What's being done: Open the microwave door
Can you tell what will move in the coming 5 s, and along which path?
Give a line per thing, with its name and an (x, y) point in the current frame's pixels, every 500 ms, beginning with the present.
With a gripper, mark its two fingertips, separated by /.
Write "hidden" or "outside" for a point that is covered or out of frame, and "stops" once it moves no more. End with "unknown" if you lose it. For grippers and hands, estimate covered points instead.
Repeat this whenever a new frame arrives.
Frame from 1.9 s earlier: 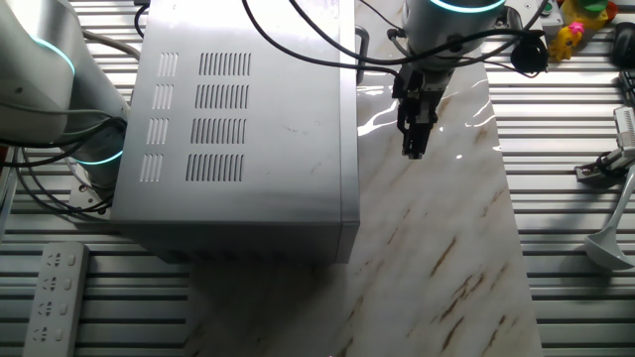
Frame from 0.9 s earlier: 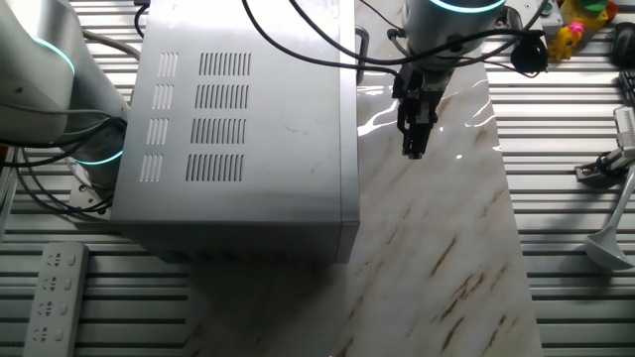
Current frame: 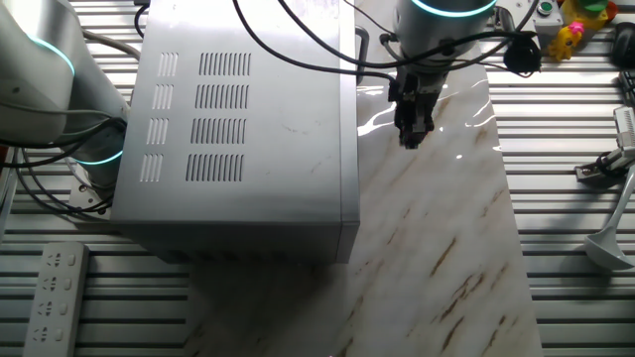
gripper: (402, 112)/(407, 144) (404, 127)/(405, 132) (405, 129)/(405, 129) (405, 129)/(405, 129) (405, 129)/(405, 129) (405, 129)/(405, 129) (405, 129)/(405, 129) (405, 129)/(405, 129) (404, 129)/(404, 129) (401, 129)/(401, 129) (411, 137)/(411, 137)

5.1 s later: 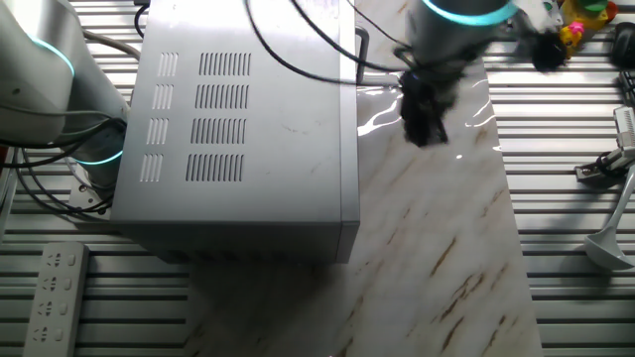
gripper: (417, 145)/(417, 145) (437, 168)/(437, 168) (432, 168)/(432, 168) (432, 168)/(432, 168) (422, 147)/(422, 147) (413, 102)/(413, 102) (434, 122)/(434, 122) (442, 134)/(442, 134) (442, 134)/(442, 134) (439, 131)/(439, 131) (409, 88)/(409, 88)

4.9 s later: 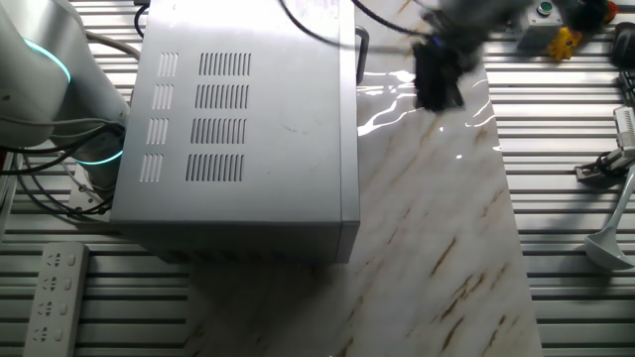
gripper: (415, 99)/(415, 99) (394, 65)/(394, 65) (389, 66)/(389, 66) (391, 65)/(391, 65) (387, 52)/(388, 59) (389, 41)/(390, 51) (388, 29)/(388, 38) (378, 30)/(378, 39) (373, 31)/(373, 40) (368, 33)/(368, 42) (364, 34)/(364, 43)

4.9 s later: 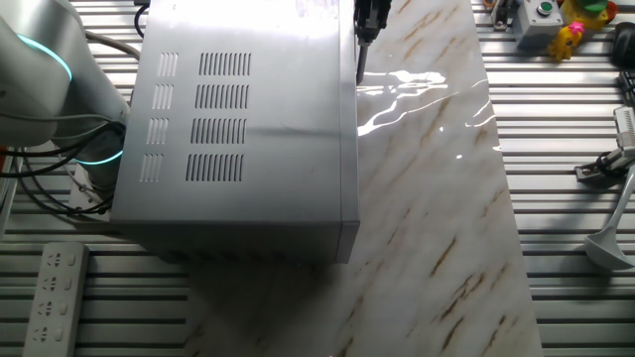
silver microwave door: (349, 123) (349, 123) (349, 123) (354, 123) (359, 123) (363, 123) stops
gripper: (364, 34)/(364, 43) (364, 36)/(364, 42) (366, 37)/(366, 43) (372, 38)/(372, 44) (399, 41)/(399, 46) (397, 44)/(398, 50) (404, 33)/(409, 52) (404, 16)/(410, 41) (398, 3)/(401, 12) (375, 15)/(375, 15) (356, 27)/(356, 27)

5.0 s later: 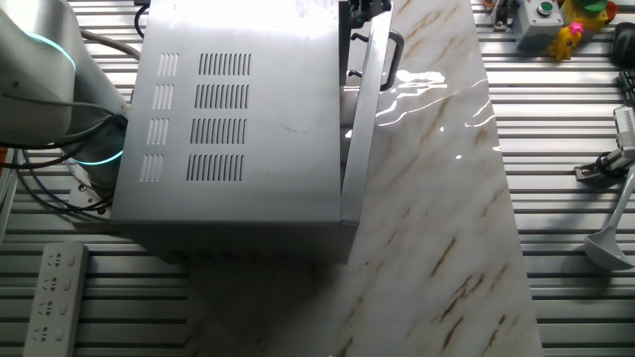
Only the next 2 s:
silver microwave door: (366, 124) (371, 125) (390, 130) (396, 132) (397, 132)
gripper: (356, 27)/(356, 27) (377, 34)/(377, 34) (406, 39)/(406, 39) (422, 40)/(422, 40) (420, 29)/(420, 29)

